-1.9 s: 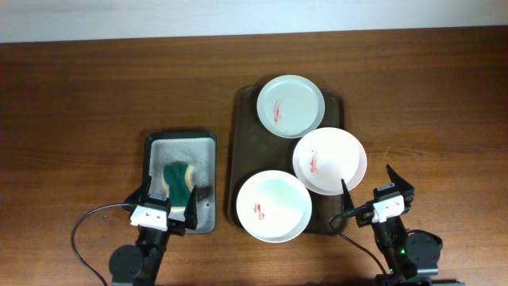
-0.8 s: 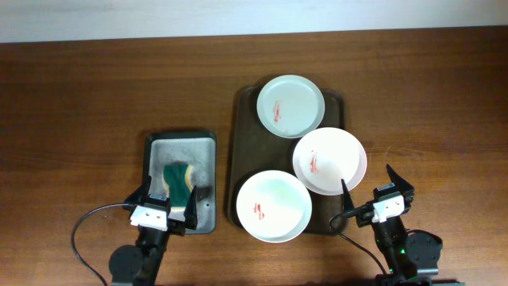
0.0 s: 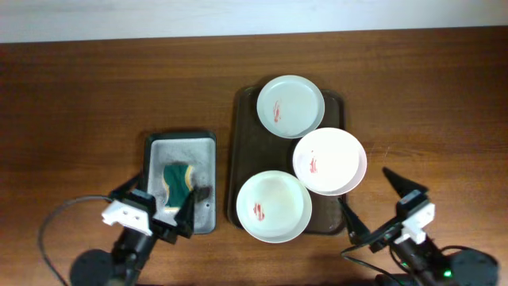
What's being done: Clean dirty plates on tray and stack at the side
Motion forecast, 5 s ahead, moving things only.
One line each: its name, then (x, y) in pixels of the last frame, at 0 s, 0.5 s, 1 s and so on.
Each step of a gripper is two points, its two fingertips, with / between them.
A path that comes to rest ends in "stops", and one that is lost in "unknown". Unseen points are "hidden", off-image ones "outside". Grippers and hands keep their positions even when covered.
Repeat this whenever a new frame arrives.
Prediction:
green and yellow sponge: (179, 185) (180, 189) (180, 191) (181, 192) (183, 193) (178, 167) (210, 170) (242, 173) (265, 176) (249, 180) (274, 170)
white plate: (274, 206) (274, 206) (274, 206) (274, 206) (274, 206) (274, 206) (274, 199) (275, 193) (274, 188) (268, 189) (275, 182)
pink plate: (329, 160) (329, 160) (329, 160) (329, 160) (329, 160) (329, 160) (333, 158) (337, 156) (340, 154) stops
robot's left gripper: (147, 168)/(194, 184) (156, 166)/(197, 169) (176, 179)/(182, 177) (163, 185)/(192, 179) (185, 202)/(185, 202) (180, 179)/(180, 179) (200, 181)/(200, 181) (241, 166)/(242, 166) (277, 189)/(277, 189) (244, 194)/(245, 194) (288, 186)/(289, 186)
robot's right gripper: (341, 198)/(383, 170) (328, 182)/(360, 166) (312, 203)/(335, 192) (309, 207)/(335, 196) (313, 209)/(339, 205) (305, 205)/(326, 203) (303, 202)/(309, 202) (307, 186)/(307, 186) (310, 187)/(310, 187) (303, 187)/(303, 187) (311, 186)/(311, 186)

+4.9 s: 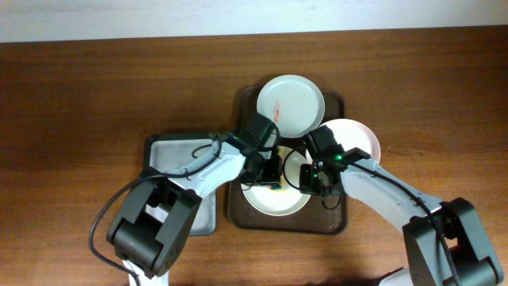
green and yellow sponge: (275, 168) (270, 177) hidden hidden hidden hidden (183, 188) stops
white plate: (276, 181) (271, 188) (274, 187) (277, 183) (279, 174) (281, 166) (284, 160) (286, 159) (298, 154) (362, 148) (437, 152)
robot's left gripper: (280, 181)/(281, 181) (273, 194)/(273, 194) (225, 175)/(226, 175) (182, 187)/(183, 187) (158, 176)/(198, 170) (153, 175)/(195, 170) stops
robot's right gripper: (311, 186)/(311, 186) (306, 188)/(306, 188) (307, 189)/(307, 189) (318, 184)/(319, 184) (322, 177)/(322, 177) (319, 165)/(319, 165) (316, 166)/(316, 166) (317, 166)/(317, 166) (326, 157)/(326, 157) (382, 152)/(382, 153) (463, 181)/(463, 182)

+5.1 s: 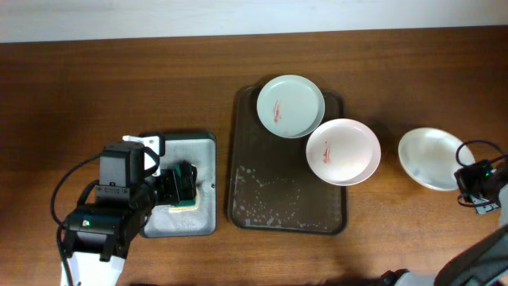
green and yellow sponge: (183, 188) (183, 188) (183, 188) (183, 188) (183, 188) (184, 189) (186, 191) (187, 193) (190, 179) (233, 159) (275, 166)
white plate: (436, 159) (429, 169) stops
pink plate: (343, 152) (343, 152) (343, 152) (326, 161) (300, 175) (287, 181) stops
robot's left gripper: (153, 175)/(195, 170) (153, 175)/(195, 170) (153, 175)/(195, 170) (153, 175)/(195, 170) (153, 175)/(195, 170) (167, 184)/(196, 180) (190, 183)/(190, 183) (177, 195)/(196, 191) (188, 199)/(188, 199) (236, 158)/(236, 158) (284, 180)/(284, 180)
robot's right gripper: (460, 187)/(460, 187) (416, 139)/(434, 156) (371, 152)/(386, 156) (380, 164)/(380, 164) (327, 188)/(327, 188) (318, 173)/(337, 172) (319, 178)/(338, 177) (319, 179)/(338, 178) (321, 171)/(341, 171) (316, 182)/(326, 182) (319, 181)/(319, 181)

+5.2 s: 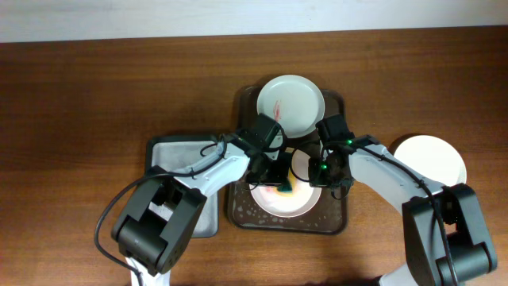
green and yellow sponge: (283, 172) (267, 170) (282, 169) (267, 178) (215, 168) (190, 170) (189, 181) (187, 193) stops
pink plate: (286, 183) (281, 180) (283, 177) (285, 181) (289, 183) (292, 180) (295, 171) (297, 162) (300, 158) (302, 156) (305, 154)
robot's left gripper: (287, 183)/(287, 183) (249, 177)/(249, 177) (292, 177)/(292, 177) (262, 190)/(262, 190) (216, 170)/(216, 170) (176, 193)/(197, 188) (167, 171)/(204, 167) stops
robot's right gripper: (319, 181)/(319, 181) (311, 184)/(312, 184) (318, 182)/(318, 182) (318, 182)/(318, 182) (321, 186)/(321, 186) (338, 175)/(339, 175) (337, 165)/(337, 165) (332, 164)/(332, 164) (335, 162)/(335, 162) (333, 162)/(334, 161) (338, 158)/(338, 158)

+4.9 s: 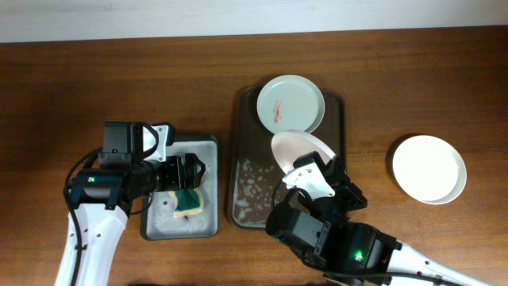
pink plate: (305, 154) (305, 155) (331, 158) (423, 154) (428, 164) (430, 168) stops
pale green plate: (291, 106) (291, 106) (291, 106) (291, 106) (291, 106) (294, 107) (299, 115) (302, 136) (294, 183) stops
robot's left gripper: (167, 171)/(204, 167) (167, 171)/(204, 167) (167, 171)/(204, 168) (167, 171)/(204, 168) (167, 171)/(204, 168) (167, 171)/(204, 167) (167, 171)/(204, 167) (167, 171)/(204, 167) (167, 171)/(204, 167) (169, 175)/(205, 170) (184, 199)/(192, 196)
robot's right gripper: (338, 159)/(338, 159) (337, 158)/(337, 158) (358, 162)/(358, 162) (458, 187)/(458, 187) (371, 119)/(392, 128) (319, 110)/(334, 109) (324, 108)/(324, 108) (345, 141)/(345, 141) (319, 179)/(332, 183) (322, 173)/(351, 171) (324, 176)/(349, 174)

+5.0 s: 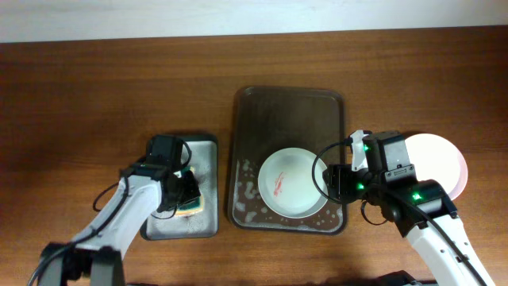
green and yellow sponge: (187, 195) (186, 201) (187, 201) (188, 182) (261, 163) (289, 178) (275, 170) (248, 168) (220, 166) (183, 181) (181, 188)
pale green plate: (294, 183) (294, 183) (294, 183) (294, 183) (297, 172) (298, 174) (296, 172) (298, 177) (300, 181) (310, 173) (310, 172)
robot's left gripper: (184, 199)/(192, 196) (178, 198)/(189, 194) (178, 194)/(180, 193) (188, 169)/(188, 169) (269, 154)/(269, 154) (292, 170)/(292, 170) (279, 159)/(279, 159) (306, 169)/(306, 169) (258, 165)/(258, 165) (180, 169)/(182, 168) (161, 181)/(194, 173)
robot's right gripper: (324, 176)/(349, 174) (326, 178)/(349, 176) (325, 177)/(349, 176) (318, 176)/(333, 175) (329, 178)/(329, 178) (330, 180)/(330, 180) (329, 182)/(329, 182) (331, 181)/(332, 181) (327, 184)/(327, 184) (348, 172)/(349, 172) (343, 167)/(343, 167)

